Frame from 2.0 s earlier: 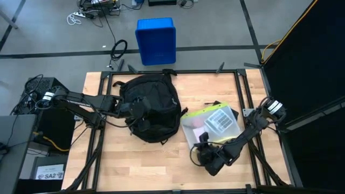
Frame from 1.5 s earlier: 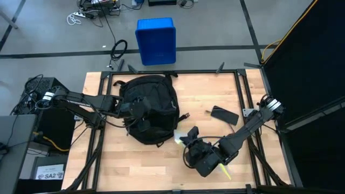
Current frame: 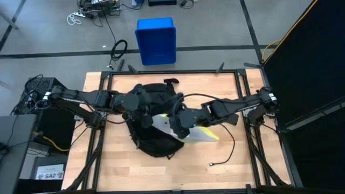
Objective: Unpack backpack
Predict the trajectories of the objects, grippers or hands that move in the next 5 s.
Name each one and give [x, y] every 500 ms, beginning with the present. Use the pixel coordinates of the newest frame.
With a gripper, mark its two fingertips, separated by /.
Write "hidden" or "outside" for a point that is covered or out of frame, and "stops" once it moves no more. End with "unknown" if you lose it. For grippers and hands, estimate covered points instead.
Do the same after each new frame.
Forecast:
robot's left gripper: [159, 104]/[159, 104] [162, 105]/[162, 105] [145, 109]/[145, 109] [139, 122]/[140, 122] [140, 122]/[143, 129] [144, 112]/[149, 121] [138, 111]/[144, 119] [148, 116]/[150, 121] [158, 111]/[158, 111] [159, 109]/[159, 109] [160, 113]/[160, 113]
robot's right gripper: [166, 113]/[166, 113] [161, 115]/[161, 115] [163, 118]/[163, 118] [164, 120]/[164, 120] [164, 120]/[164, 120] [164, 122]/[164, 122] [164, 122]/[164, 122] [164, 122]/[164, 122] [160, 119]/[160, 119] [156, 120]/[156, 120] [160, 127]/[159, 122]

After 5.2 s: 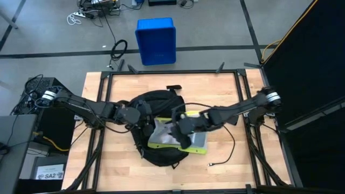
translucent pouch with yellow-green trim: [178, 132] [178, 132] [179, 132] [172, 136] [180, 140] [180, 140] [180, 140] [178, 140] [176, 140] [174, 140] [173, 138]
robot's left gripper: [160, 113]/[160, 113] [160, 113]/[160, 113] [160, 113]/[160, 113] [161, 113]/[161, 113] [162, 115]/[162, 115] [162, 115]/[162, 115] [161, 115]/[161, 115] [161, 115]/[161, 115] [162, 114]/[162, 114] [164, 105]/[164, 105] [166, 107]/[166, 107]
robot's right gripper: [168, 133]/[166, 125] [197, 142]/[196, 135] [210, 136]/[210, 132] [194, 142]/[194, 142] [190, 141]/[190, 140] [206, 154]/[204, 149] [206, 153]/[203, 146] [198, 140]/[196, 137] [191, 140]/[191, 140] [191, 143]/[191, 142] [187, 139]/[187, 138]

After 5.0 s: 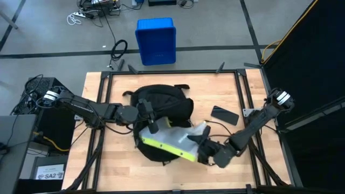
black backpack: [161, 122] [158, 119] [152, 121] [152, 120] [150, 119] [149, 119] [149, 119] [149, 115] [146, 122] stops
translucent pouch with yellow-green trim: [173, 138] [171, 128] [169, 131] [167, 131] [165, 131] [164, 130] [163, 129] [161, 128] [154, 136] [151, 134] [150, 134]
robot's left gripper: [166, 107]/[166, 107] [166, 108]/[166, 108] [168, 112]/[168, 112] [164, 108]/[165, 114] [154, 121]/[154, 131] [162, 157]/[160, 165] [162, 140]/[163, 148] [161, 137]/[161, 142] [175, 152]/[175, 152] [168, 147]/[168, 147] [162, 157]/[162, 160]
robot's right gripper: [187, 139]/[187, 138] [188, 120]/[188, 119] [178, 128]/[178, 127] [178, 129]/[178, 128] [177, 130]/[177, 129] [177, 128]/[177, 128] [174, 130]/[174, 129] [174, 131]/[174, 131] [170, 139]/[170, 139] [171, 135]/[171, 135] [171, 136]/[171, 135]

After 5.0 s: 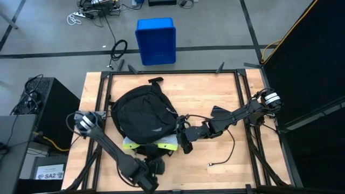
black backpack: [145, 119] [145, 119] [145, 119] [147, 117] [149, 116] [151, 115] [149, 127] [149, 137] [151, 144] stops
translucent pouch with yellow-green trim: [150, 134] [150, 134] [150, 133] [151, 131] [154, 129] [156, 128] [157, 139] [159, 147] stops
robot's left gripper: [162, 157]/[162, 160] [152, 147]/[152, 150] [150, 140]/[152, 148] [149, 135]/[152, 144] [150, 136]/[152, 145] [152, 136]/[153, 138] [157, 146]/[157, 146] [163, 157]/[163, 157] [169, 157]/[169, 157] [171, 160]/[171, 160] [171, 155]/[171, 158]
robot's right gripper: [171, 136]/[171, 135] [171, 136]/[171, 135] [171, 136]/[171, 135] [170, 136]/[170, 136] [171, 136]/[171, 136] [171, 135]/[171, 134] [176, 139]/[176, 138] [173, 151]/[173, 150] [173, 133]/[173, 132] [175, 152]/[175, 151] [174, 135]/[174, 135]

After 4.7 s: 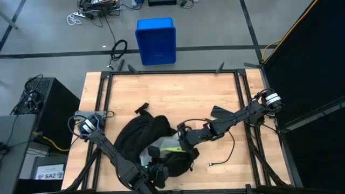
black backpack: [152, 145] [151, 143] [150, 141] [150, 140] [150, 140] [149, 141] [149, 142] [149, 137] [149, 131] [156, 128] [156, 131]
translucent pouch with yellow-green trim: [161, 148] [160, 147] [159, 145] [159, 145] [159, 145] [158, 149] [157, 150] [158, 144] [159, 137] [167, 129] [166, 132]
robot's left gripper: [171, 157]/[171, 157] [171, 155]/[172, 163] [153, 140]/[157, 149] [156, 135]/[160, 144] [143, 135]/[148, 143] [149, 147]/[152, 156] [151, 154]/[153, 164] [150, 144]/[154, 153] [162, 134]/[162, 134] [166, 126]/[166, 126] [175, 125]/[175, 125]
robot's right gripper: [175, 145]/[175, 145] [174, 132]/[174, 131] [175, 136]/[175, 136] [175, 139]/[175, 138] [175, 139]/[175, 139] [174, 140]/[174, 139] [174, 141]/[174, 140] [174, 141]/[174, 140] [173, 133]/[173, 133] [181, 120]/[181, 119] [182, 115]/[182, 115]

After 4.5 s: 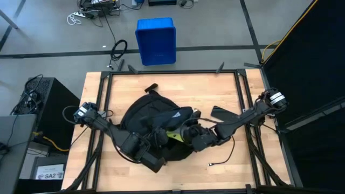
black backpack: [156, 128] [156, 131] [156, 135] [156, 138] [156, 138] [157, 139] [157, 139] [160, 137] [171, 127] [182, 117] [170, 123]
translucent pouch with yellow-green trim: [167, 129] [166, 132] [166, 135] [165, 138] [166, 139] [167, 139] [168, 140] [168, 137] [173, 124] [177, 112] [170, 119]
robot's left gripper: [166, 126]/[166, 126] [175, 125]/[175, 125] [176, 126]/[176, 126] [177, 127]/[177, 127] [173, 132]/[173, 132] [171, 136]/[171, 136] [171, 136]/[171, 136] [171, 137]/[171, 137] [165, 128]/[165, 128] [151, 100]/[151, 100] [152, 80]/[152, 80]
robot's right gripper: [181, 120]/[181, 119] [182, 115]/[182, 115] [178, 122]/[178, 121] [170, 130]/[170, 128] [188, 154]/[183, 145] [194, 155]/[190, 148] [199, 157]/[194, 149] [193, 149]/[189, 141] [192, 133]/[192, 133] [197, 106]/[197, 106] [186, 120]/[186, 120]

